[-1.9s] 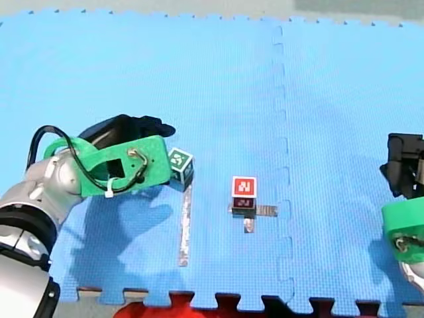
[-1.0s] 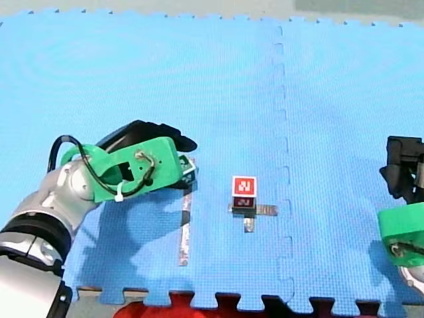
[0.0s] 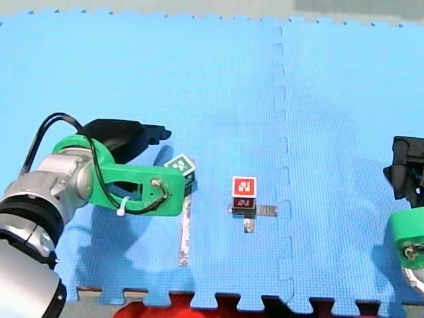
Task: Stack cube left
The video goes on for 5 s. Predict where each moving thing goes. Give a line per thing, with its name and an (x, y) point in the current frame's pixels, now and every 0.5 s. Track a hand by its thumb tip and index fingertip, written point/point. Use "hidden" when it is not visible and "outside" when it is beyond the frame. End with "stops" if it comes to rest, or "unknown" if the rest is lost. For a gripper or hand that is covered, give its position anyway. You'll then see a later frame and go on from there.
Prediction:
left robot hand: (156, 194)/(170, 134) (162, 183)/(178, 117) (174, 177)/(184, 121) (183, 177)/(190, 129) (173, 185)/(185, 139) (168, 187)/(183, 132) (174, 184)/(186, 131) (180, 184)/(195, 149) (179, 186)/(196, 152) (173, 185)/(191, 149) (177, 184)/(190, 156)

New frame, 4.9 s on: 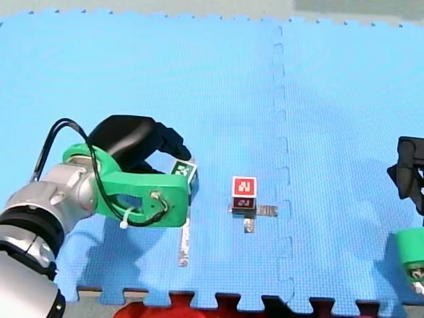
green cube: (184, 176) (182, 167) (189, 156) (199, 151) (207, 153) (232, 161) (238, 163) (242, 175) (244, 181) stops
left robot hand: (177, 185)/(189, 158) (180, 180)/(190, 148) (186, 168)/(196, 136) (195, 159)/(207, 130) (202, 159)/(216, 131) (226, 164)/(240, 138) (234, 166)/(248, 140) (239, 169)/(251, 153) (242, 174)/(252, 164) (242, 177)/(252, 168) (246, 175)/(261, 140)
right robot hand: (402, 196)/(411, 175) (402, 196)/(411, 175) (401, 199)/(409, 179) (400, 202)/(408, 182) (399, 203)/(407, 183) (397, 200)/(405, 180) (397, 199)/(405, 180) (396, 199)/(404, 179) (397, 199)/(405, 179) (398, 201)/(406, 181) (398, 204)/(406, 184)

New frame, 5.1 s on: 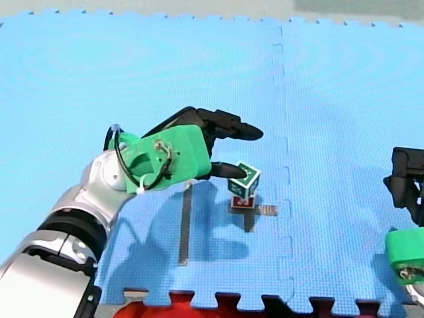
left robot hand: (246, 175)/(262, 134) (248, 155)/(258, 82) (238, 148)/(248, 70) (213, 149)/(217, 75) (189, 149)/(186, 80) (152, 166)/(143, 103) (118, 145)/(115, 103) (109, 133)/(109, 95) (108, 125)/(108, 90) (108, 117)/(107, 84) (112, 117)/(110, 83)
right robot hand: (397, 205)/(405, 185) (397, 210)/(404, 190) (399, 215)/(406, 195) (404, 213)/(411, 193) (409, 212)/(415, 191) (411, 211)/(417, 191) (369, 164)/(370, 146) (356, 158)/(358, 140) (358, 162)/(360, 144) (360, 166)/(361, 148) (364, 169)/(365, 151)

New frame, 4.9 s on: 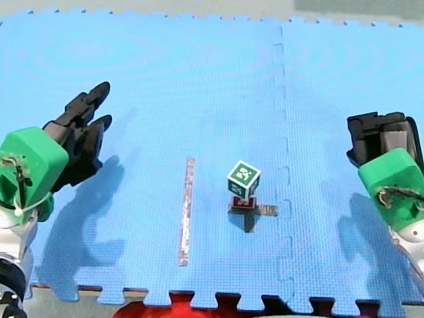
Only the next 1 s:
left robot hand: (111, 117)/(109, 83) (117, 118)/(114, 83) (119, 119)/(114, 83)

